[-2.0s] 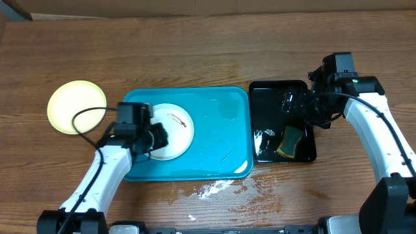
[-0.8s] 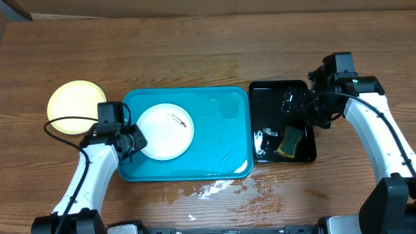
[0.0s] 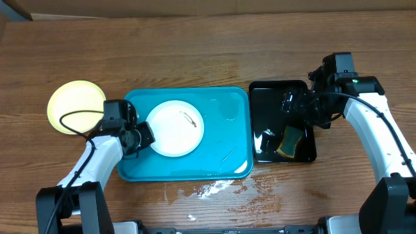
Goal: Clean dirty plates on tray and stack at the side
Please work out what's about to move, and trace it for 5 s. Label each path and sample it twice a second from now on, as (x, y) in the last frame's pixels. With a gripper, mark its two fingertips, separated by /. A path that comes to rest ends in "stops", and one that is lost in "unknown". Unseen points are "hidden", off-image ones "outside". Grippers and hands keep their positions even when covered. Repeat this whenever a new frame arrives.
white plate: (175, 128) (197, 125) (198, 125) (198, 125) (198, 125) (198, 124) (200, 121) (201, 119) stops
green and yellow sponge: (290, 142) (290, 142) (290, 142) (290, 142) (290, 142) (290, 142) (289, 142) (288, 142) (286, 142) (280, 138) (280, 136)
robot's left gripper: (149, 138)/(149, 138) (165, 123)/(167, 123) (164, 124)/(172, 123) (156, 111)/(167, 109) (162, 118)/(172, 116) (169, 127)/(174, 126) (174, 125)/(176, 124) (172, 125)/(181, 124) (176, 119)/(180, 119) (174, 117)/(183, 118) (174, 120)/(183, 121)
robot's right gripper: (278, 107)/(305, 119) (278, 107)/(305, 119) (278, 107)/(305, 119) (278, 107)/(305, 119) (278, 107)/(305, 119) (278, 107)/(305, 118) (275, 111)/(297, 121) (282, 135)/(307, 145) (285, 144)/(297, 149) (271, 134)/(288, 137) (271, 125)/(290, 127)

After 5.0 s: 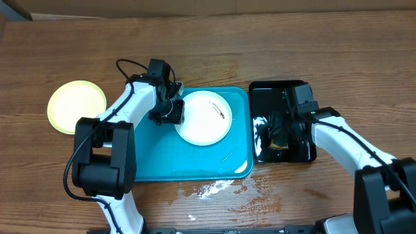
green and yellow sponge: (280, 136) (279, 133) (280, 131) (280, 131) (279, 130) (278, 130) (281, 132) (280, 132) (281, 122) (276, 116) (241, 117)
robot's left gripper: (174, 120)/(183, 121) (175, 118)/(182, 118) (178, 118)/(179, 118) (173, 121)/(182, 122) (175, 128)/(178, 128) stops
robot's right gripper: (271, 125)/(290, 127) (272, 121)/(288, 122) (273, 131)/(295, 134) (272, 133)/(294, 136) (272, 135)/(295, 139) (277, 139)/(287, 141) (270, 122)/(291, 125) (279, 133)/(281, 134) (282, 117)/(282, 117) (286, 118)/(286, 118) (239, 114)/(239, 114)

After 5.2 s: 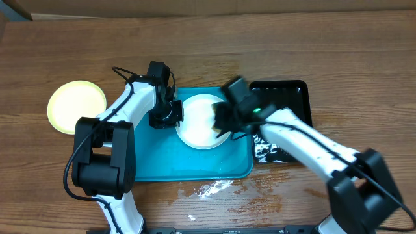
green and yellow sponge: (220, 118) (213, 119) (213, 120) (214, 122) (214, 122) (213, 122) (214, 117) (214, 107) (211, 102) (208, 98) (204, 95)
robot's right gripper: (222, 120)/(223, 120) (216, 116)/(217, 116) (222, 120)/(222, 120) (218, 125)/(230, 123) (216, 129)/(228, 125) (224, 131)/(224, 130) (228, 125)/(228, 125) (223, 119)/(223, 119) (225, 114)/(225, 114) (219, 106)/(219, 106) (216, 103)/(216, 103)

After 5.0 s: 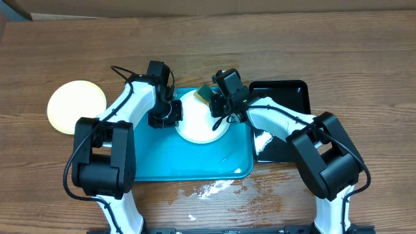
white plate: (203, 116) (203, 116) (203, 119) (203, 121) (203, 122) stops
green and yellow sponge: (204, 95) (199, 94) (200, 86) (256, 94) (233, 105) (205, 112) (199, 112) (203, 107) (210, 101) (229, 100) (273, 116)
robot's right gripper: (216, 103)/(216, 103) (209, 102)/(209, 102) (207, 100)/(207, 100) (255, 97)/(255, 97) (235, 107)/(235, 107) (202, 122)/(202, 122) (201, 119)/(201, 119) (201, 121)/(201, 121) (214, 117)/(214, 117) (233, 100)/(233, 100) (280, 121)/(280, 121)

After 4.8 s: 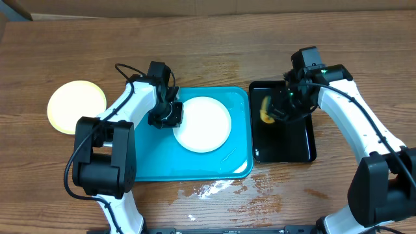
white plate: (202, 124) (203, 125) (194, 114) (202, 109) (210, 104) (218, 99) (119, 71) (60, 95) (77, 107) stops
green and yellow sponge: (268, 110) (280, 126) stops
robot's left gripper: (175, 126)/(179, 126) (177, 129)/(177, 129) (167, 112)/(167, 112) (178, 91)/(178, 91) (200, 96)/(200, 96) (198, 87)/(199, 87) (87, 88)/(87, 88) (39, 117)/(40, 117) (57, 109)/(70, 87) (159, 84)/(184, 74) (166, 86)/(193, 80)
robot's right gripper: (272, 116)/(272, 116) (277, 130)/(289, 133) (272, 119)/(303, 125) (284, 117)/(314, 127) (293, 111)/(321, 124) (293, 109)/(321, 122) (293, 109)/(321, 122) (293, 109)/(321, 122) (293, 109)/(321, 122) (293, 109)/(321, 122) (307, 94)/(338, 107)

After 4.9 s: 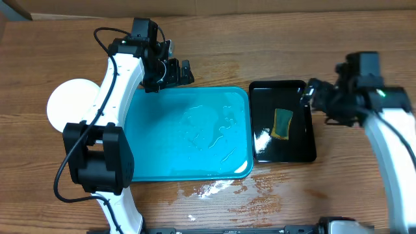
robot's left gripper: (166, 86)/(193, 80) (166, 86)/(193, 80) (166, 86)/(193, 80) (166, 86)/(193, 80) (166, 86)/(193, 80) (166, 86)/(193, 80) (166, 86)/(193, 80) (170, 87)/(197, 81) (130, 60)/(171, 62) (76, 155)/(125, 157) (94, 125)/(134, 127)
robot's right gripper: (301, 98)/(330, 111) (333, 108)/(369, 117) (363, 153)/(409, 156) (336, 129)/(379, 121) (310, 128)/(344, 123) (303, 133)/(334, 130) stops

